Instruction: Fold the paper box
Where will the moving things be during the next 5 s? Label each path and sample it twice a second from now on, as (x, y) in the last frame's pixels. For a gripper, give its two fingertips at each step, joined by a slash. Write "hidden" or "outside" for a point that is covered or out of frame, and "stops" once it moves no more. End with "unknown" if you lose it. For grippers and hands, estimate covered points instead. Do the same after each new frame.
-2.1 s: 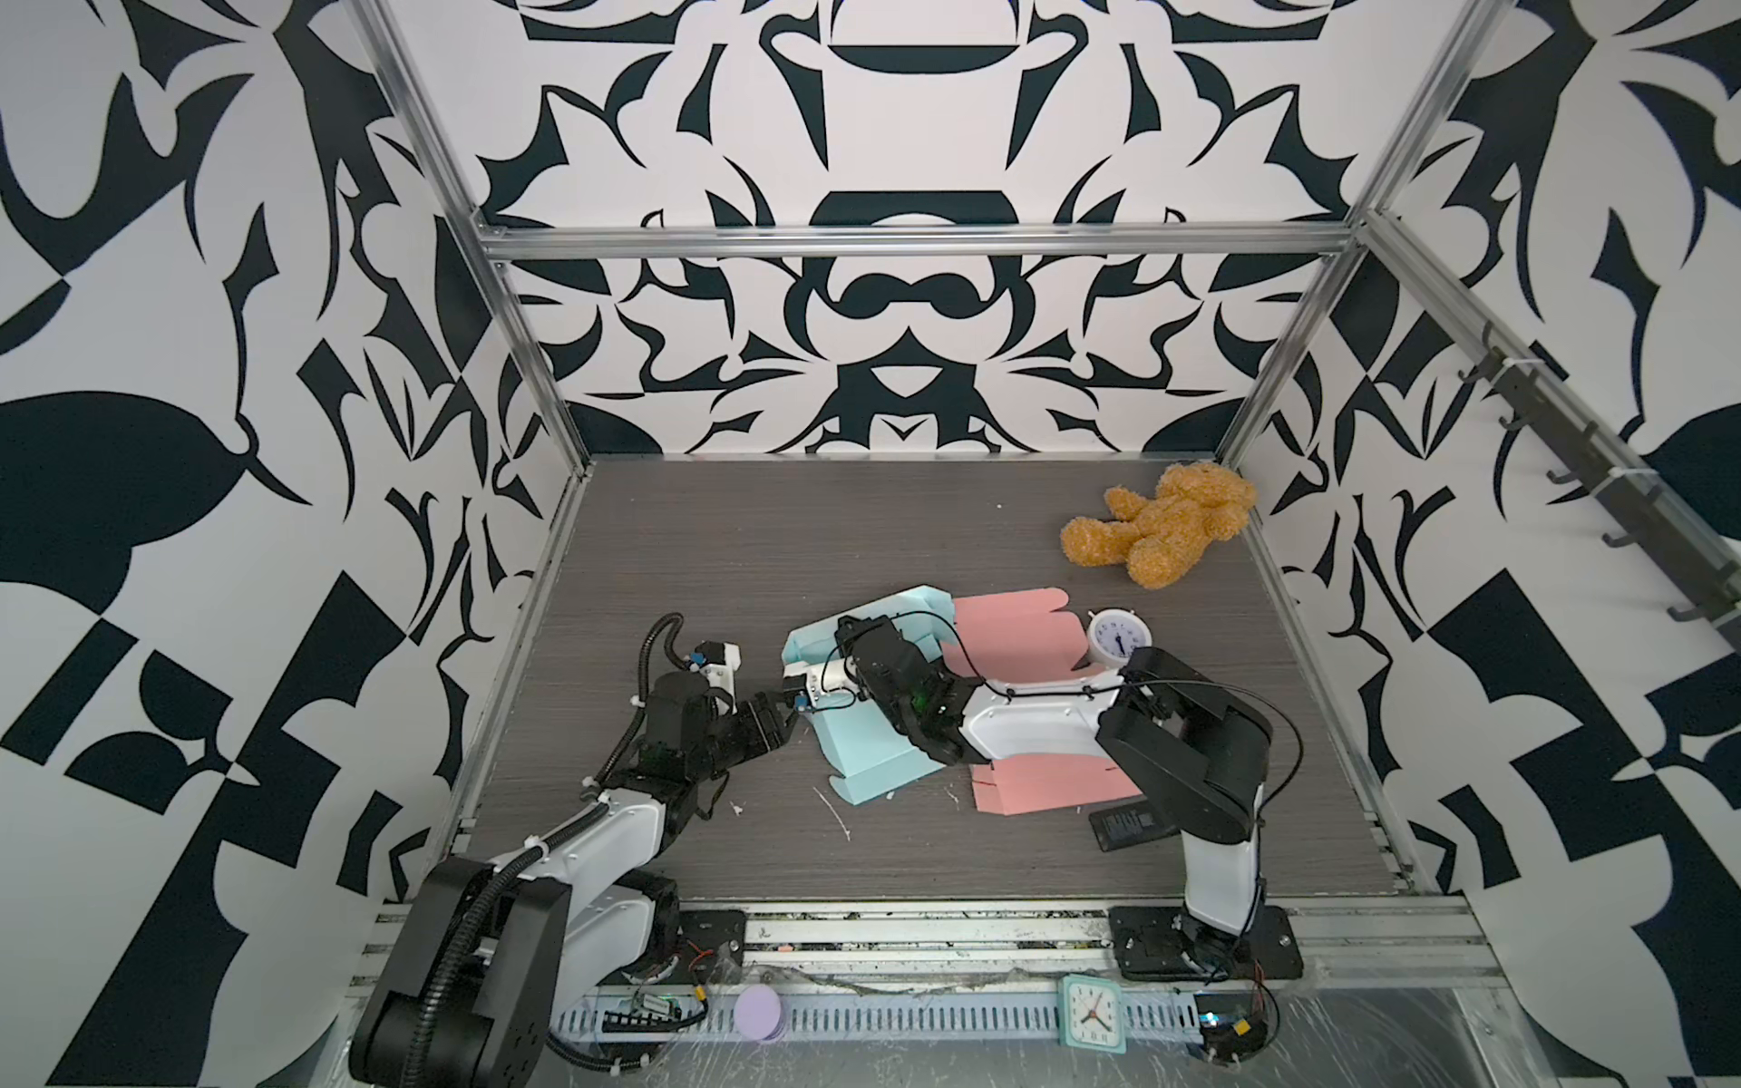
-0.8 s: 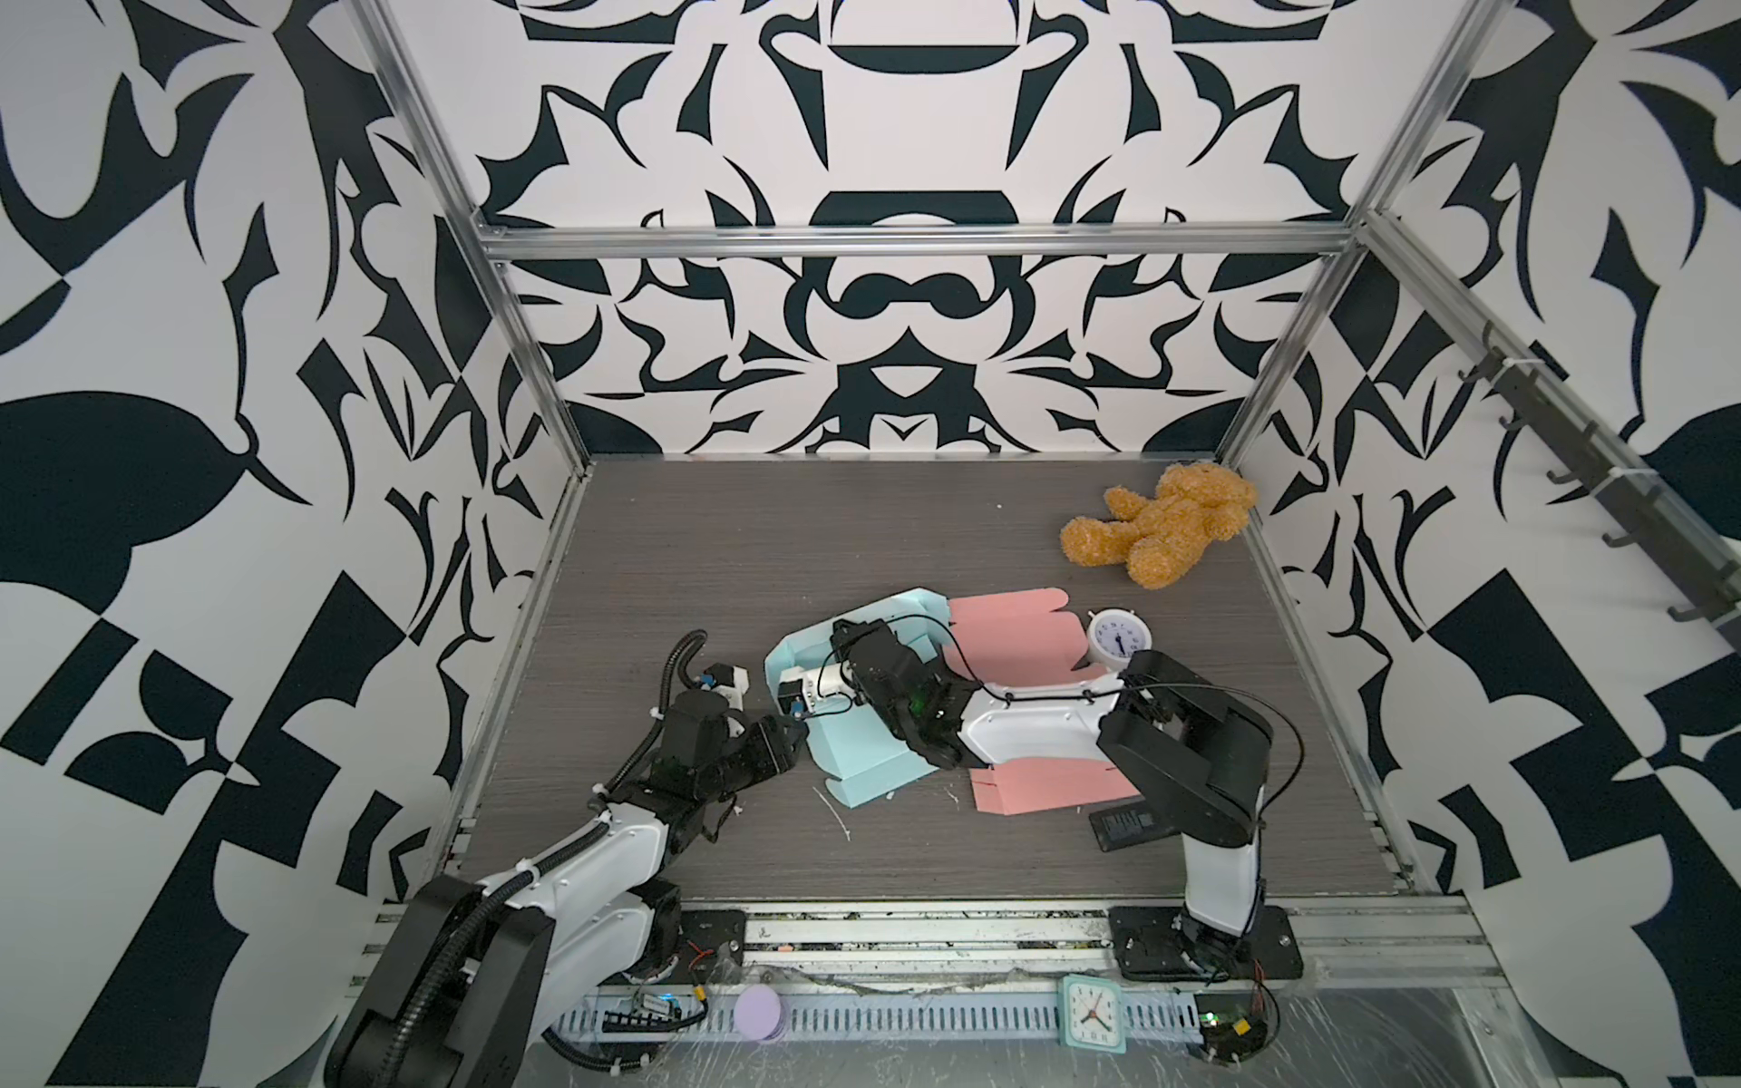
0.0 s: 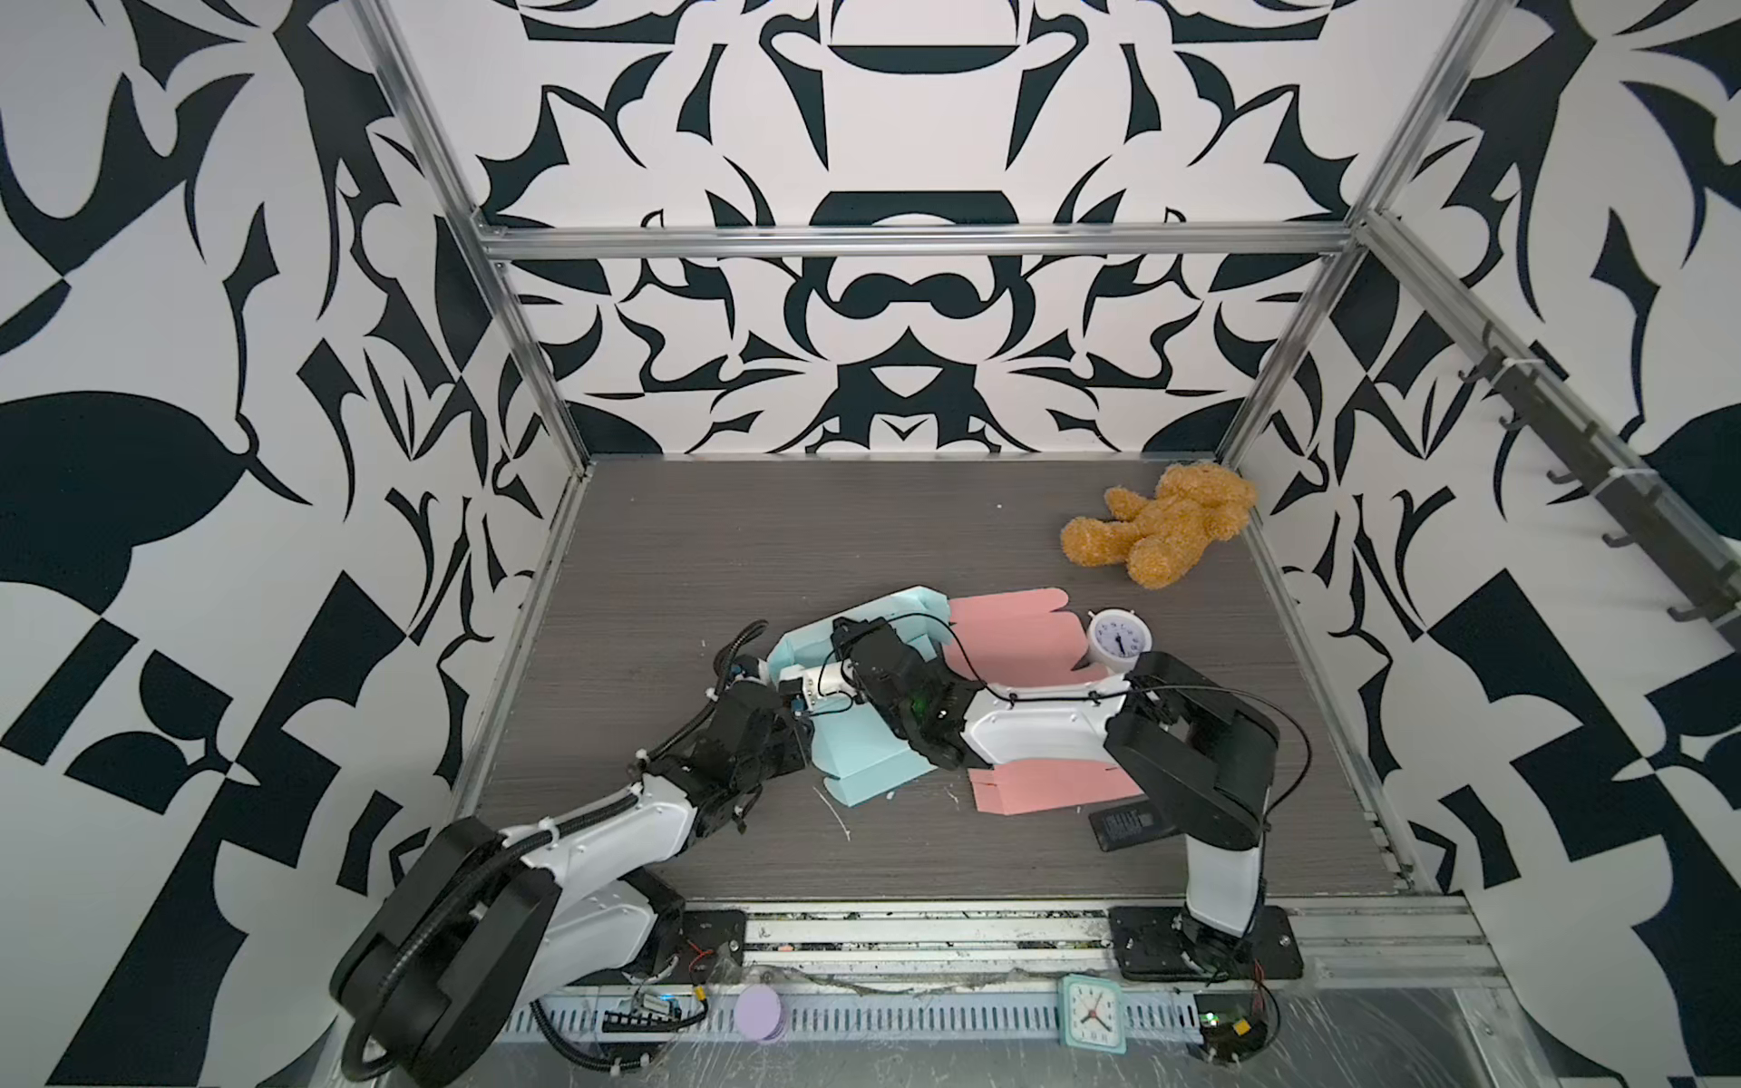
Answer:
robot's left gripper: (788, 733)/(811, 726) (774, 721)/(801, 716) (726, 660)/(750, 651) (750, 676)/(776, 664) (773, 681)/(801, 673) (774, 686)/(804, 678) (793, 684)/(824, 680) (786, 691)/(825, 688) (780, 698)/(831, 693) (785, 720)/(818, 716) (790, 704)/(804, 702)
robot's right gripper: (838, 623)/(837, 621) (842, 611)/(842, 609) (846, 607)/(846, 605) (847, 607)/(846, 605) (847, 608)/(847, 606) (848, 608)/(848, 606) (850, 609)/(850, 607) (845, 613)/(845, 611) (843, 614)/(842, 612) (842, 614)/(842, 612) (858, 592)/(858, 590)

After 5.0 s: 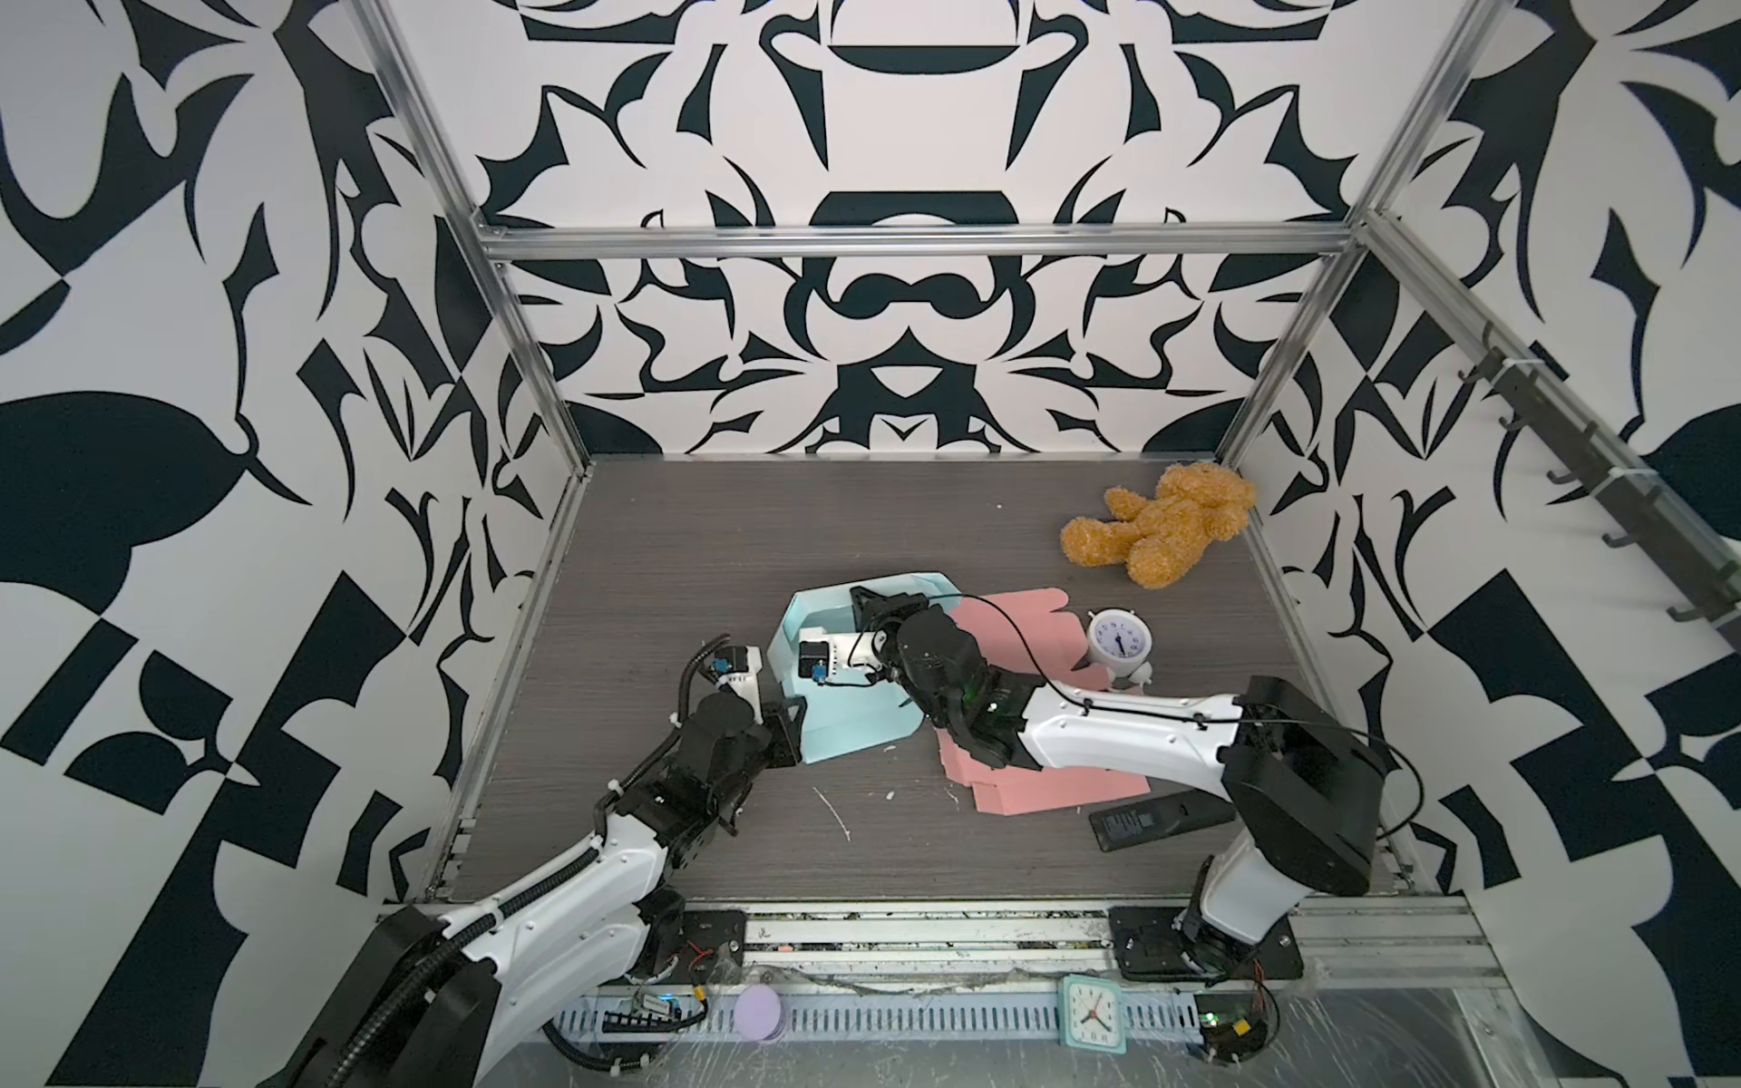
light blue paper box: (860, 666) (865, 666) (876, 668) (881, 672) (885, 672) (886, 673) (884, 675) (884, 675) (876, 687) (869, 703) (870, 708)
robot's left gripper: (790, 704)/(804, 702) (773, 708)/(787, 704) (772, 708)/(787, 703) (755, 673)/(781, 666) (783, 677)/(810, 674) (794, 673)/(828, 672) (805, 660)/(833, 663) stops
robot's right gripper: (856, 591)/(857, 589) (874, 594)/(875, 592) (871, 601)/(871, 598) (867, 600)/(867, 598) (861, 601)/(861, 599) (858, 603)/(858, 601) (853, 608)/(853, 606) (853, 610)/(853, 608) (850, 624)/(849, 612) (833, 640)/(854, 586) (845, 595)/(874, 573)

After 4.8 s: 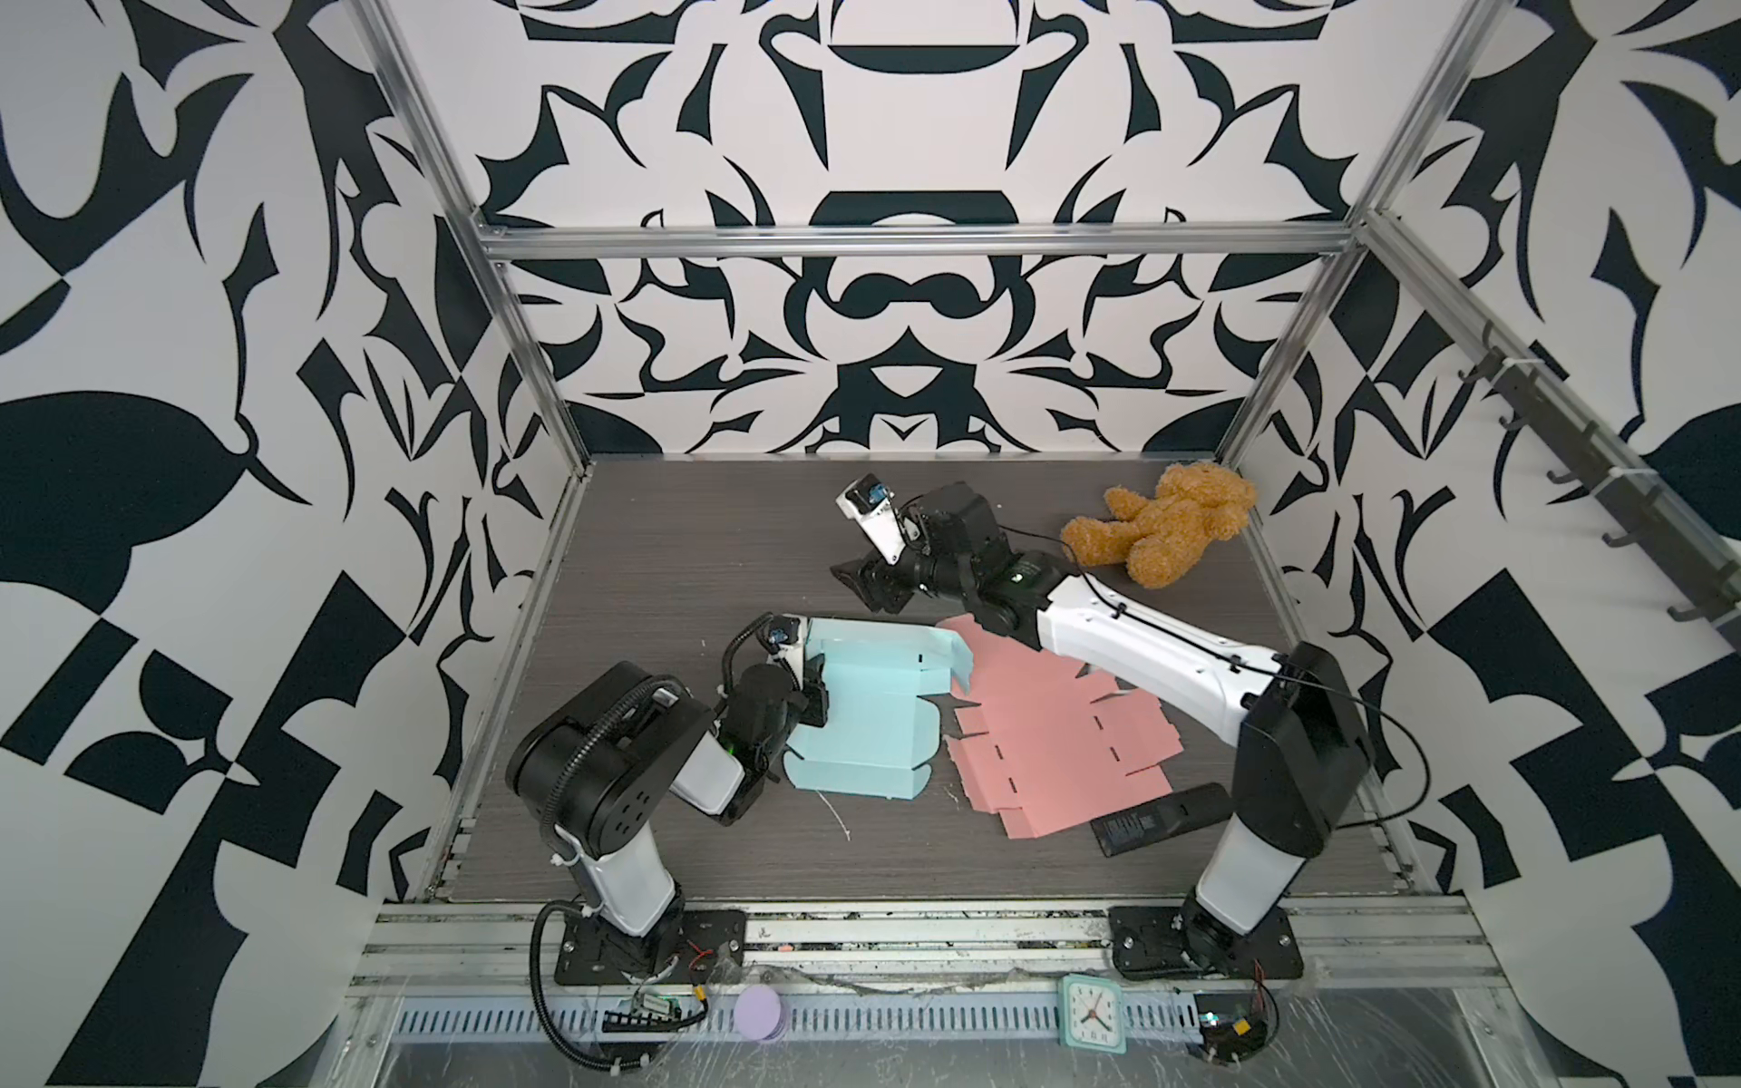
light blue paper box: (870, 704) (870, 712) (872, 717) (871, 724) (873, 726) stops
robot's right gripper: (833, 572)/(864, 539) (843, 627)/(871, 610) (844, 627)/(872, 614) (852, 631)/(875, 621) (859, 636)/(886, 625) (847, 636)/(874, 626) (848, 646)/(874, 636) (843, 648)/(867, 641) (840, 661)/(859, 663) stops

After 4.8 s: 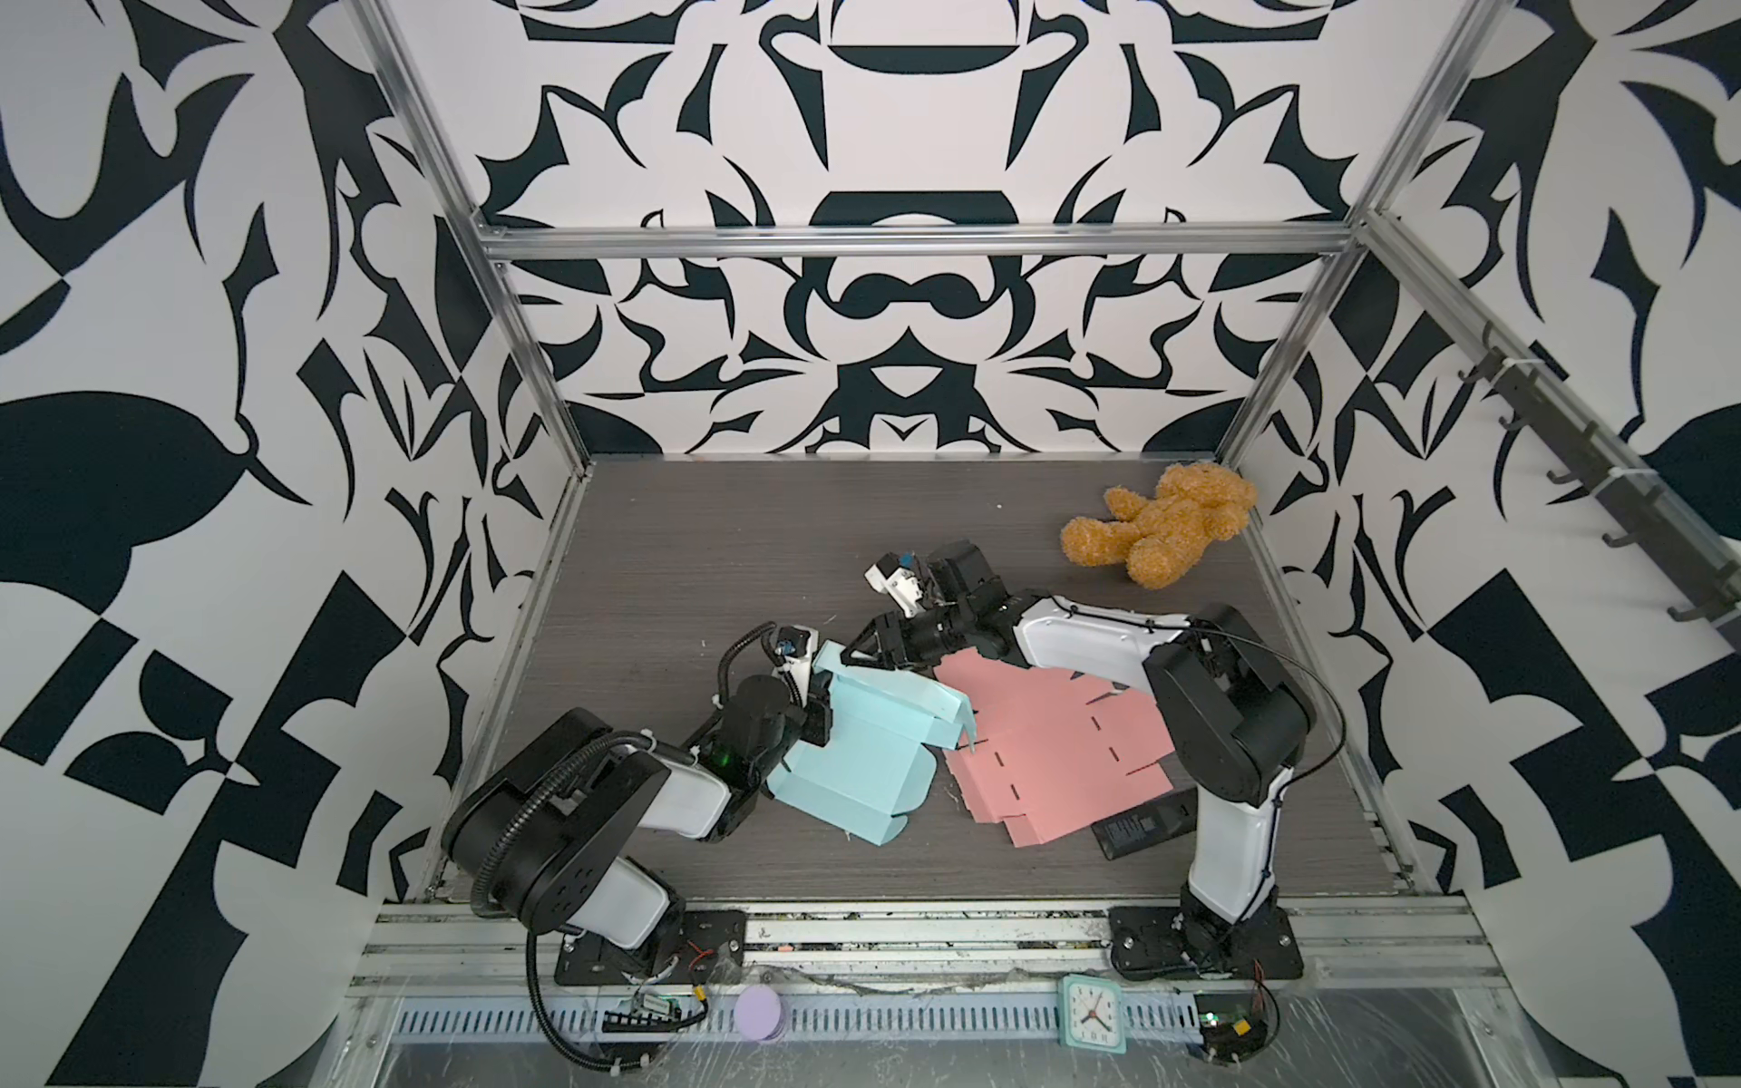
light blue paper box: (868, 740) (870, 736) (870, 736) (869, 734) (862, 716) (852, 706) (847, 713) (845, 715) (839, 713) (831, 694) (828, 684)
robot's left gripper: (822, 669)/(829, 671) (819, 664)/(826, 666) (817, 672)/(828, 675) (819, 665)/(825, 667) (801, 659)/(807, 660) (786, 662)/(792, 662) (783, 668)/(788, 667) (784, 665)/(789, 664) (777, 664)/(782, 664) (752, 659)/(758, 658) (766, 656)/(771, 655)
robot's right gripper: (842, 660)/(860, 661) (847, 641)/(870, 638) (849, 654)/(874, 650) (850, 650)/(875, 646) (904, 633)/(922, 621) (929, 650)/(933, 647) (914, 645)/(919, 640) (896, 641)/(901, 637) (901, 651)/(911, 641) (953, 655)/(960, 649) (914, 647)/(924, 639)

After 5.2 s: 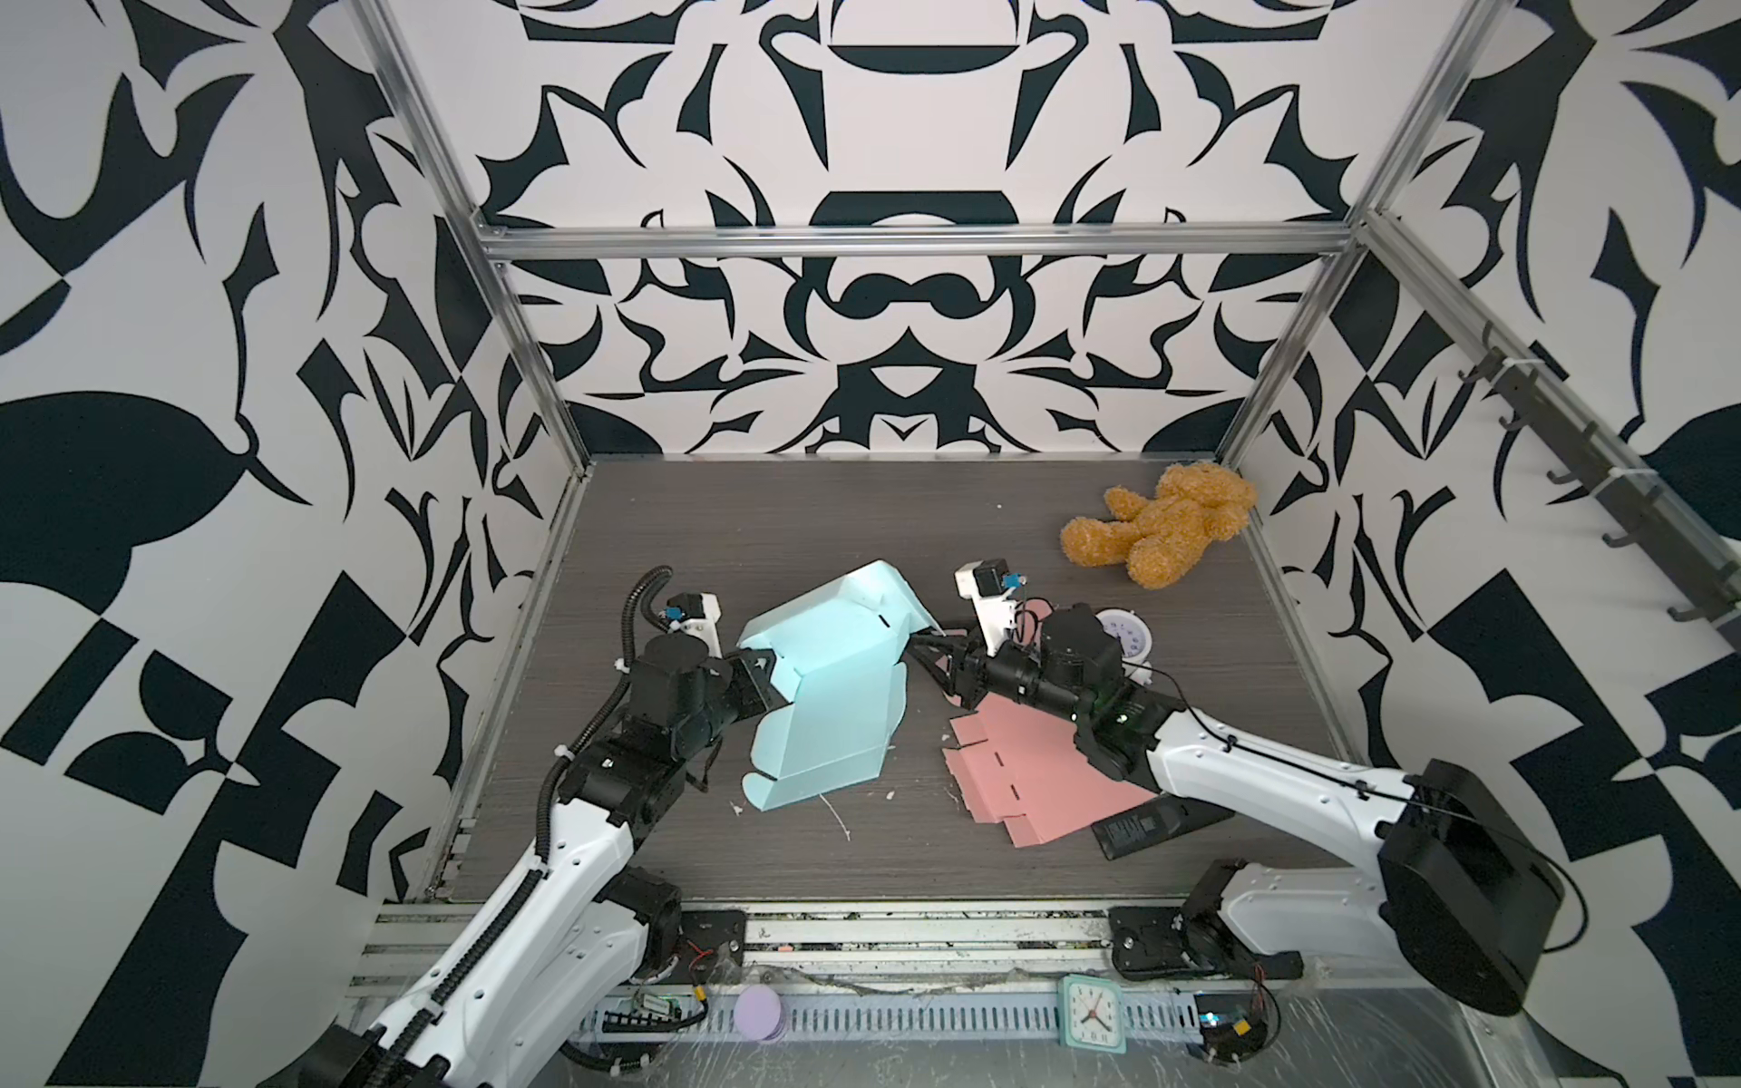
light blue paper box: (830, 683) (830, 685) (822, 692) (813, 699) (811, 703) stops
robot's right gripper: (905, 640)/(919, 628) (890, 639)/(911, 625) (931, 651)/(956, 627) (915, 634)/(935, 617) (893, 651)/(907, 629) (874, 668)/(889, 645) (874, 677)/(895, 643) (910, 633)/(927, 611) (894, 648)/(903, 636) (875, 660)/(883, 647) (864, 668)/(879, 649)

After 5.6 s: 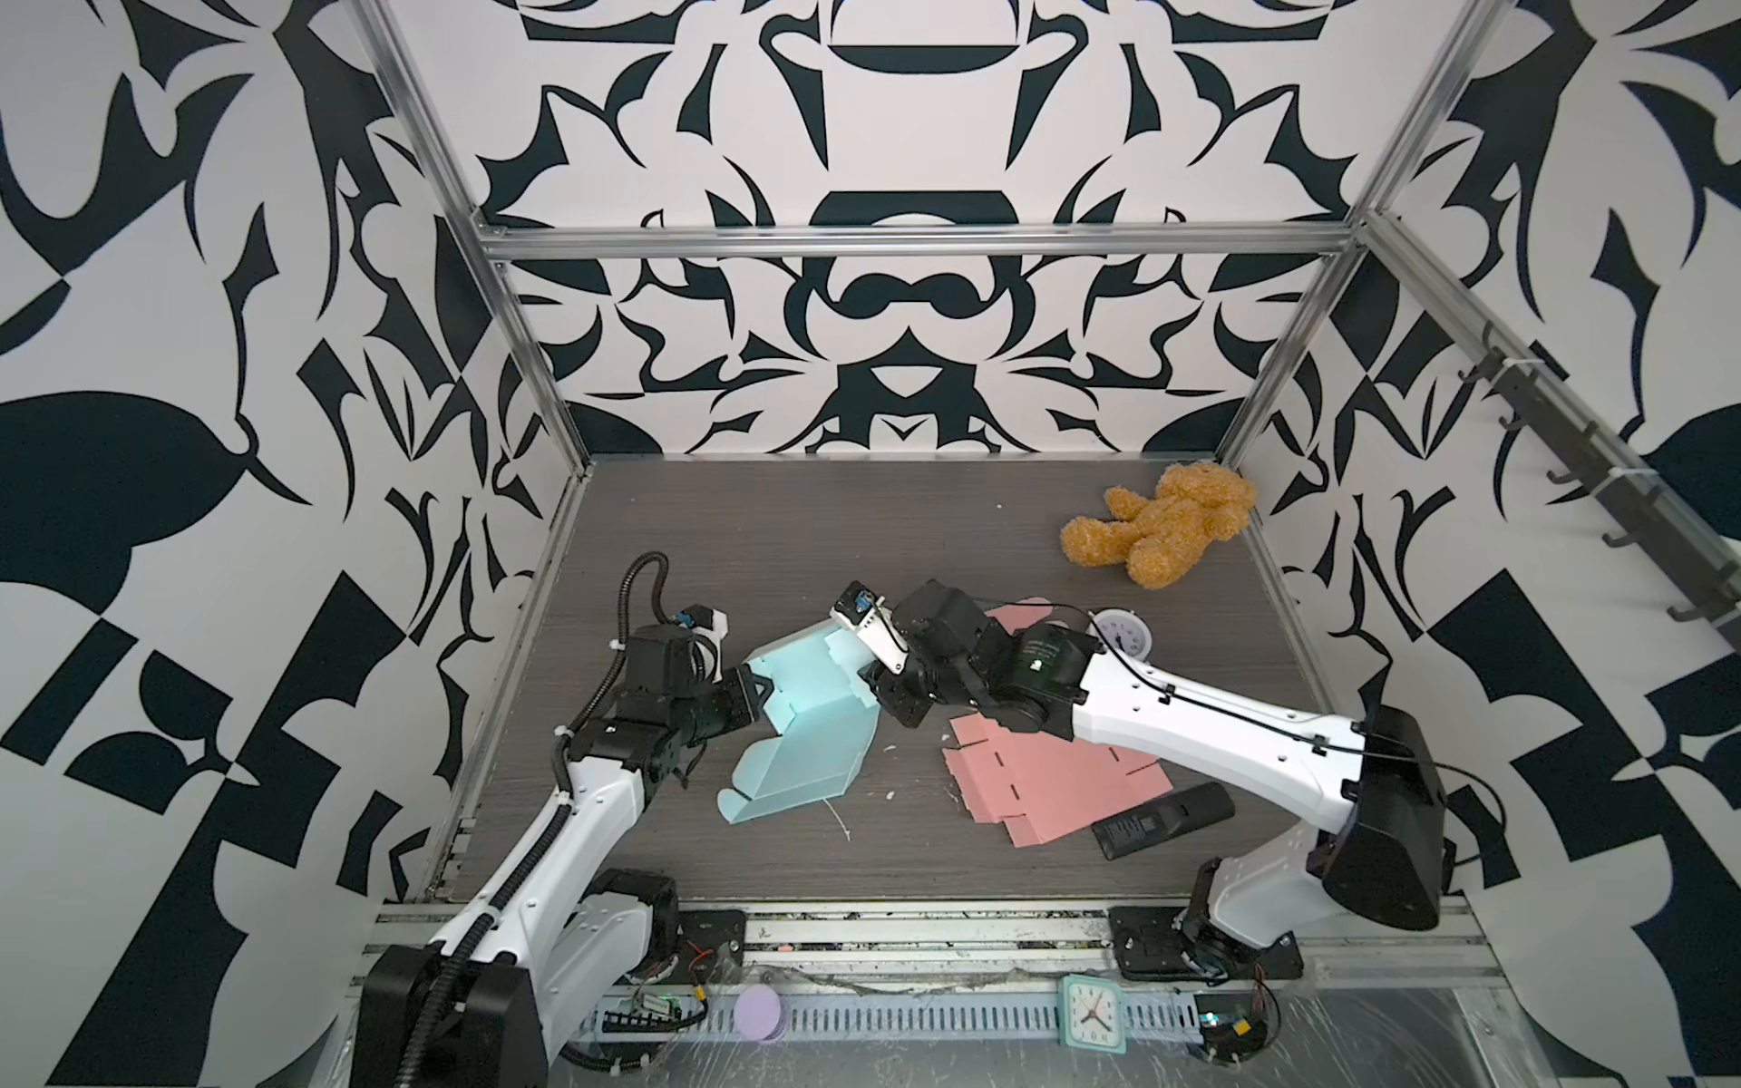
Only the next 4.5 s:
light blue paper box: (808, 718) (818, 721) (829, 728) (841, 738) (846, 737) stops
robot's right gripper: (862, 674)/(878, 653) (861, 662)/(880, 639) (861, 650)/(880, 629) (872, 638)/(886, 624) (879, 644)/(898, 626) (879, 646)/(896, 629) (881, 635)/(887, 630) (881, 629)/(889, 622) (879, 629)/(892, 618) (880, 646)/(918, 617)

